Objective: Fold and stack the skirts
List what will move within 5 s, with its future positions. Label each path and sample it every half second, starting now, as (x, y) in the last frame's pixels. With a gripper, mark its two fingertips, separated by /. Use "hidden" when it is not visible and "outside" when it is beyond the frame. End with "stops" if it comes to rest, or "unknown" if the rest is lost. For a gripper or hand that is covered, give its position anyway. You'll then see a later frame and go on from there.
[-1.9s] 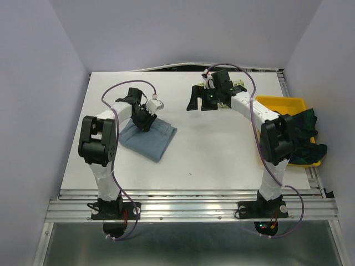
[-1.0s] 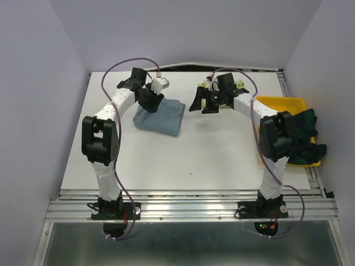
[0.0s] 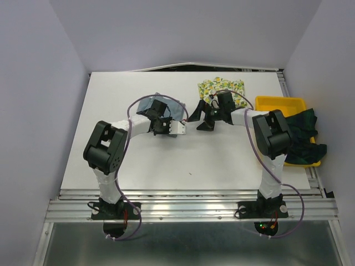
blue denim skirt: (161, 114) (161, 115) (163, 117) (164, 116) (164, 114) (168, 109) (174, 106) (175, 106) (184, 94) (196, 76) (217, 70)
robot's left gripper: (164, 128)/(164, 131) (168, 125)/(169, 126) (170, 126)/(170, 127) (173, 125)/(174, 125) (174, 123)/(176, 127) (159, 107)/(164, 112) (153, 116)/(160, 115) (165, 124)/(166, 123) (171, 110)/(171, 110) (182, 94)/(182, 94) (205, 90)/(206, 90)
robot's right gripper: (187, 121)/(196, 128) (179, 119)/(187, 127) (170, 118)/(176, 128) (172, 115)/(177, 126) (175, 117)/(177, 119) (181, 111)/(183, 111) (188, 107)/(190, 106) (188, 108)/(190, 107) (192, 103)/(194, 102) (205, 83)/(207, 83) (235, 73)/(237, 72)

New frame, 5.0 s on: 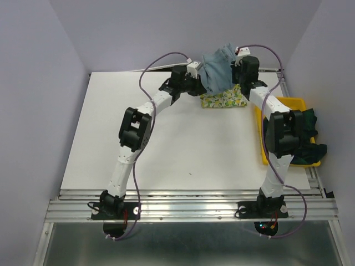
blue denim skirt: (217, 70) (218, 83) (220, 89) (221, 90) (223, 91) stops
dark green plaid skirt: (294, 137) (294, 137) (294, 137) (294, 137) (294, 137) (294, 137) (294, 137) (293, 137) (292, 130) (291, 121) (292, 65)
robot's left gripper: (205, 90)/(206, 90) (206, 103)/(206, 103) (205, 95)/(205, 95) (202, 89)/(202, 89) (190, 85)/(195, 86) (217, 87)/(220, 88) (209, 98)/(213, 99) (199, 58)/(208, 71) (166, 87)/(175, 96) (162, 86)/(174, 94) (135, 64)/(148, 66)
robot's right gripper: (235, 73)/(237, 72) (236, 92)/(238, 92) (236, 89)/(238, 89) (234, 89)/(236, 90) (230, 92)/(244, 94) (228, 86)/(233, 87) (223, 96)/(234, 97) (267, 90)/(286, 82) (274, 148)/(287, 139) (283, 137)/(283, 137) (311, 65)/(312, 64)

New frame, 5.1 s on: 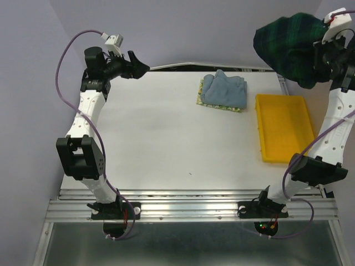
dark green plaid skirt: (293, 48) (217, 71) (174, 108) (164, 117) (160, 115) (155, 113) (154, 128) (153, 142) (154, 155) (155, 156) (154, 145)
robot's left gripper: (136, 65)/(149, 67) (118, 70)/(133, 74) (118, 112)/(131, 122) (146, 129)/(153, 145) (155, 125)/(157, 129) (131, 111)/(131, 111) (108, 102)/(108, 102) (109, 141)/(109, 141) (106, 101)/(115, 113) (128, 115)/(137, 119) (142, 123)/(142, 123)
robot's right gripper: (310, 50)/(312, 50) (195, 85)/(196, 85) (166, 112)/(168, 112) (166, 106)/(174, 103) (189, 121)/(198, 115) (190, 114)/(190, 114) (201, 111)/(201, 111) (214, 149)/(214, 141) (208, 118)/(214, 109) (180, 123)/(187, 118) (178, 130)/(179, 130)

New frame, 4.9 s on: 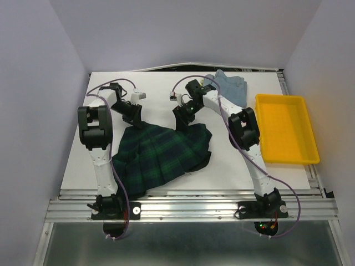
dark green plaid skirt: (155, 156) (149, 115) (153, 109) (155, 114) (155, 115) (156, 115) (159, 112) (160, 112) (164, 117) (164, 119) (164, 120)
robot's left gripper: (140, 126)/(142, 127) (135, 75)/(135, 75) (155, 129)/(156, 134) (144, 103)/(151, 112) (139, 112)/(147, 114) (138, 120)/(146, 121) (127, 127)/(129, 127) (122, 118)/(130, 119) (162, 119)/(167, 125) (160, 139)/(162, 142) (164, 125)/(166, 137)
robot's right gripper: (176, 132)/(180, 128) (180, 96)/(180, 96) (192, 98)/(200, 89) (191, 107)/(197, 100) (164, 127)/(171, 119) (169, 127)/(176, 117) (193, 119)/(199, 110) (203, 121)/(203, 121) (196, 135)/(199, 132) (202, 133)/(202, 133) (205, 134)/(205, 134)

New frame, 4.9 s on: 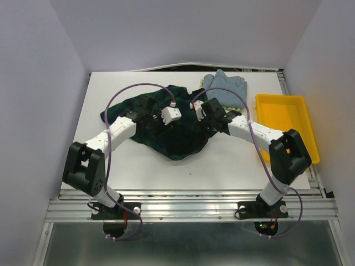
dark green plaid skirt: (164, 120) (164, 120) (164, 119) (164, 120) (166, 117) (166, 118) (160, 120) (156, 122) (155, 122) (151, 115) (146, 107)
robot's left gripper: (161, 125)/(165, 135) (169, 127)/(169, 137) (155, 125)/(155, 125) (170, 125)/(168, 137) (162, 129)/(162, 130) (144, 113)/(144, 115) (126, 117)/(126, 117) (119, 127)/(119, 127) (120, 127)/(120, 127) (120, 125)/(120, 125) (93, 76)/(93, 76)
robot's right gripper: (204, 134)/(204, 134) (205, 134)/(205, 134) (208, 132)/(208, 132) (207, 133)/(207, 133) (208, 132)/(208, 132) (211, 136)/(211, 136) (211, 134)/(211, 134) (204, 129)/(215, 119) (204, 150)/(205, 132) (191, 140)/(191, 140) (191, 65)/(191, 65)

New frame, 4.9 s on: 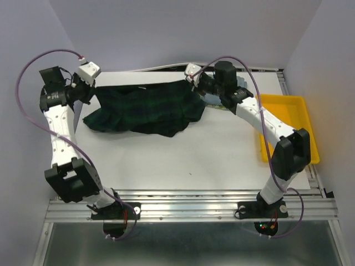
dark green plaid skirt: (147, 109) (142, 98) (140, 91) (142, 61) (144, 83) (146, 111) (149, 126) (156, 139) (153, 133) (150, 126) (150, 127)
robot's left gripper: (96, 89)/(96, 89) (86, 66)/(86, 66) (86, 54)/(86, 54) (83, 28)/(83, 28) (92, 79)/(92, 79) (99, 113)/(99, 113) (112, 148)/(113, 150) (101, 131)/(109, 140) (119, 144)/(121, 145) (125, 99)/(127, 100) (126, 100)/(132, 103)
robot's right gripper: (190, 82)/(190, 82) (194, 46)/(194, 46) (183, 38)/(183, 38) (178, 36)/(178, 36) (183, 76)/(183, 76) (191, 100)/(191, 100) (199, 142)/(199, 142) (200, 134)/(200, 121) (195, 135)/(195, 130) (170, 157)/(170, 151) (181, 130)/(183, 125)

